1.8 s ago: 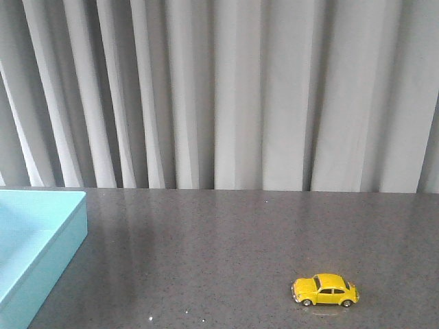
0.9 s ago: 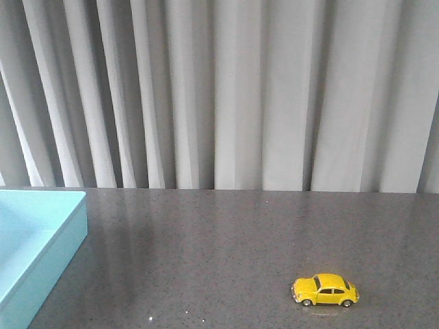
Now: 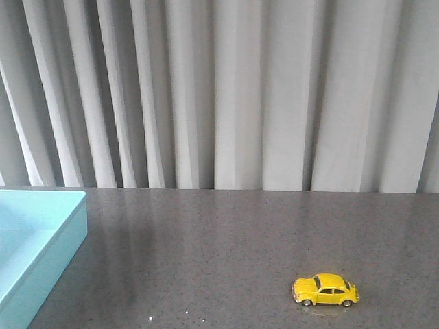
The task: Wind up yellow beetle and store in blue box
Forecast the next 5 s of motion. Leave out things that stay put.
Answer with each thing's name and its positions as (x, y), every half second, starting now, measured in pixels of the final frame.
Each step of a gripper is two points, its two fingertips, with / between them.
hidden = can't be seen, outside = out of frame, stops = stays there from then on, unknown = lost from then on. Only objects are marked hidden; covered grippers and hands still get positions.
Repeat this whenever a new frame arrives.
yellow toy beetle car: (325, 291) (325, 291) (325, 291) (325, 291) (325, 291) (325, 291) (324, 291) (323, 291) (321, 291) (321, 291) (353, 288)
robot's right gripper: outside outside outside outside outside (438, 318)/outside (356, 278)/(395, 279) (323, 267)/(356, 269) (314, 283)/(345, 284) (314, 284)/(346, 286) (345, 280)/(377, 283)

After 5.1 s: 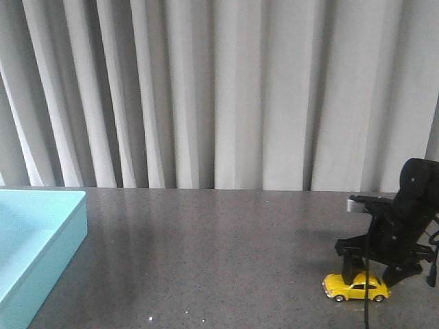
yellow toy beetle car: (356, 287) (422, 285) (434, 285) (413, 287) (293, 296) (157, 308) (70, 316) stops
robot's left gripper: outside outside outside outside outside outside outside outside outside (20, 246)/(39, 276) (78, 270)/(86, 298)
robot's right gripper: (351, 280)/(382, 283) (427, 283)/outside outside outside (419, 220)/outside outside outside stops

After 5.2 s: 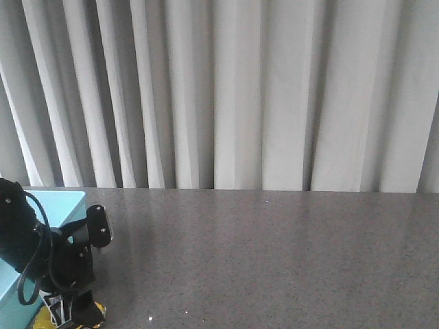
yellow toy beetle car: (70, 316) (70, 316) (70, 316) (62, 308) (33, 263) (4, 218) hidden (1, 272) (5, 272) (9, 273) (9, 273)
robot's left gripper: (90, 286)/(95, 315) (86, 298)/(90, 328) (85, 309)/outside (91, 304)/(95, 325) (102, 212)/(112, 227) outside/(15, 196) outside outside/(11, 254) outside/(24, 255) outside/(21, 212) (2, 163)/(34, 170)

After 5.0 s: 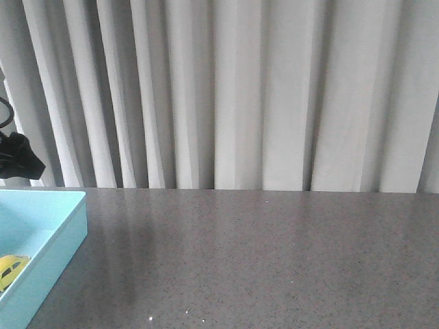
robot's left gripper: (1, 163)/(33, 171) outside/(11, 258) outside outside outside outside outside stops

